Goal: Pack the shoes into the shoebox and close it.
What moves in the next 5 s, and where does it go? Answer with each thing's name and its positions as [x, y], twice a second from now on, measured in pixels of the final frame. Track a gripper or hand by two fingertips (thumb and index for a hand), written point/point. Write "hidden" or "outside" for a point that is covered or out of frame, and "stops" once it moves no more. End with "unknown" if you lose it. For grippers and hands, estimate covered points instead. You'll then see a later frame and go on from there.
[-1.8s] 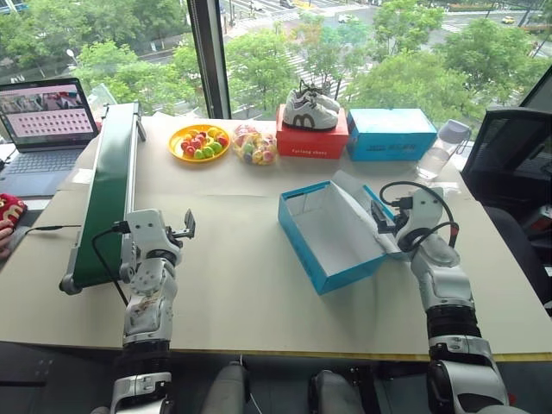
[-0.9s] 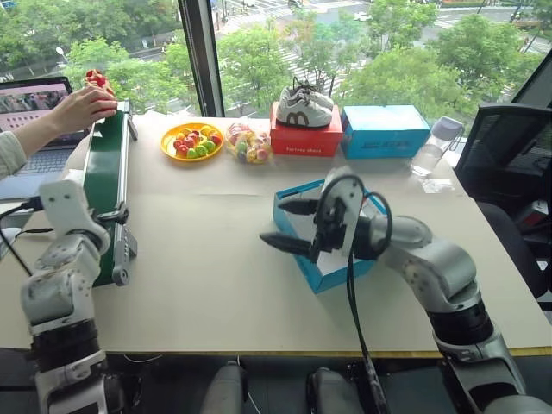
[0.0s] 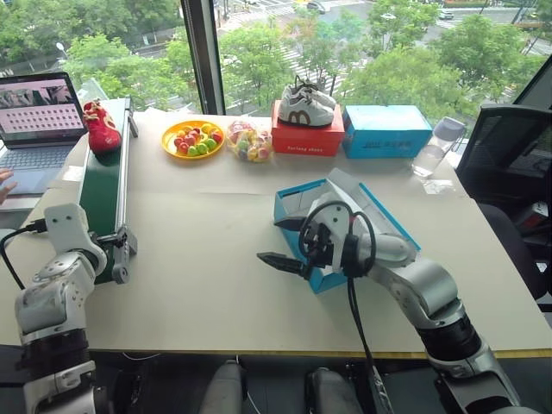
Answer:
red shoe: [102, 129] [97, 151] [94, 179] [93, 207] [97, 219] [103, 218] [180, 154] [252, 159] [285, 170] [302, 176] [319, 181]
left gripper: [67, 228]/[123, 227] [52, 207]/[111, 209] [47, 205]/[107, 207] [55, 211]/[106, 210] [66, 216]/[108, 218] [77, 219]/[113, 224] [157, 154]/[179, 155] [233, 154]/[246, 160] [263, 167]/[275, 175] [266, 180]/[280, 188] [269, 193]/[285, 201]
right gripper: [257, 255]/[273, 223] [255, 254]/[273, 223] [256, 254]/[274, 224] [257, 253]/[276, 223] [260, 249]/[279, 221] [264, 246]/[284, 219] [270, 200]/[296, 189] [272, 174]/[293, 167] [281, 167]/[297, 161] [299, 172]/[312, 165] [318, 177]/[327, 169]
hand on the left: [14, 185]/[14, 171] [17, 183]/[23, 173] [19, 183]/[26, 173] [20, 172]/[17, 161] [24, 166]/[15, 155] outside outside outside outside outside outside

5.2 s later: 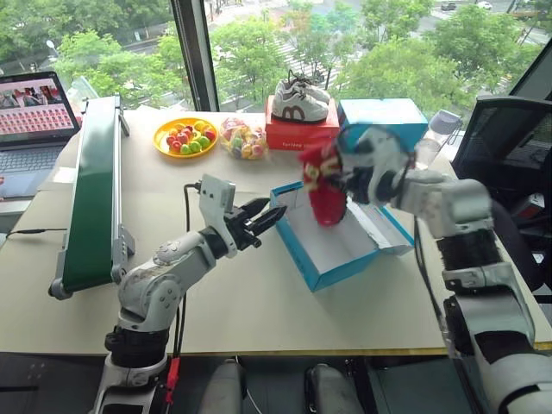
red shoe: [325, 184] [324, 212] [325, 216] stops
red shoe: hidden hidden hidden hidden [104, 101] [104, 114] [103, 135] [100, 158] [101, 176] [106, 190] [139, 167]
left gripper: [270, 198]/[287, 206] [250, 194]/[268, 200] [223, 188]/[241, 194] [134, 197]/[165, 196] [92, 213]/[142, 212] [84, 217]/[139, 217] [78, 219]/[133, 218] [82, 216]/[136, 218] [86, 210]/[136, 214] [92, 202]/[135, 210] [126, 172]/[163, 179]
right gripper: [325, 179]/[333, 171] [316, 185]/[329, 168] [311, 164]/[329, 140] [261, 188]/[279, 160] [255, 238]/[272, 210] [250, 247]/[269, 219] [250, 250]/[268, 223] [250, 250]/[269, 223] [251, 248]/[270, 222] [251, 247]/[270, 220] [253, 223]/[273, 202]
hand on the left: outside [7, 199]/[10, 179] [9, 201]/[13, 182] outside [105, 104]/[120, 93] [23, 170]/[27, 161] outside outside outside outside outside

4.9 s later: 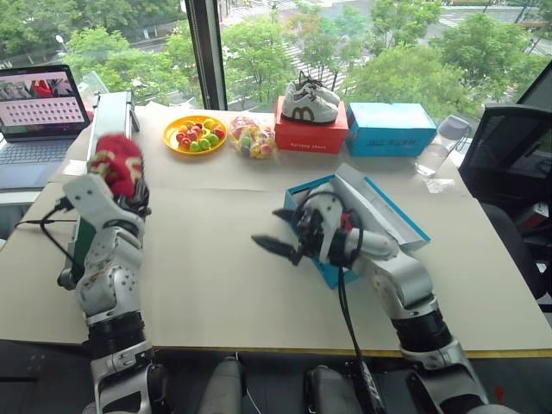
red shoe: [325, 216] [325, 216] [325, 216] [325, 216] [325, 216] [325, 216] [321, 219] [319, 218] [331, 198] stops
red shoe: [117, 168] [228, 163] [273, 164] [275, 167] [325, 168] [343, 211] [334, 233] [324, 237] [330, 219] stops
blue shoebox with hinged lid: [340, 228] [340, 228] [340, 228] [340, 228] [340, 228] [338, 228] [335, 229] [332, 227] [343, 211] stops
left gripper: [103, 171]/[142, 179] [217, 176]/[248, 183] [264, 182]/[291, 188] [262, 190]/[295, 198] [259, 208]/[290, 220] [262, 214]/[292, 226] [264, 214]/[294, 225] [265, 213]/[296, 225] stops
right gripper: [251, 236]/[272, 211] [259, 172]/[279, 164] [268, 154]/[284, 151] [274, 162]/[287, 156] [321, 164]/[329, 157] [337, 207]/[343, 194] [325, 233]/[321, 209] [314, 244]/[302, 210] [323, 213]/[320, 185] [338, 195]/[348, 188] [370, 217]/[382, 207]

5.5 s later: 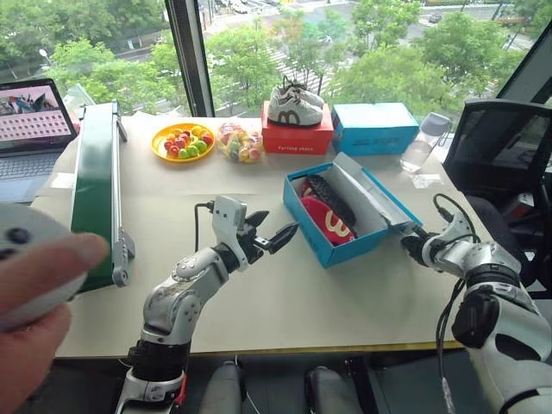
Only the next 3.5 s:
blue shoebox with hinged lid: [341, 212] [334, 210] [334, 199] [335, 202] stops
white handheld controller: [30, 265] [38, 213] hidden hidden hidden hidden hidden hidden
left gripper: [269, 210]/[298, 223] [268, 204]/[298, 218] [269, 205]/[299, 218] [269, 205]/[299, 219] [267, 206]/[297, 220] [250, 208]/[283, 220] [212, 213]/[250, 219] [173, 217]/[217, 218]
right gripper: [402, 240]/[415, 227] [392, 226]/[403, 219] [400, 158]/[410, 159] [337, 189]/[347, 185] [315, 191]/[325, 185] [320, 192]/[331, 187] [347, 201]/[357, 197] [374, 209]/[383, 207]
hand on the right: [106, 247]/[62, 307] [135, 218]/[77, 271] outside outside outside outside outside outside

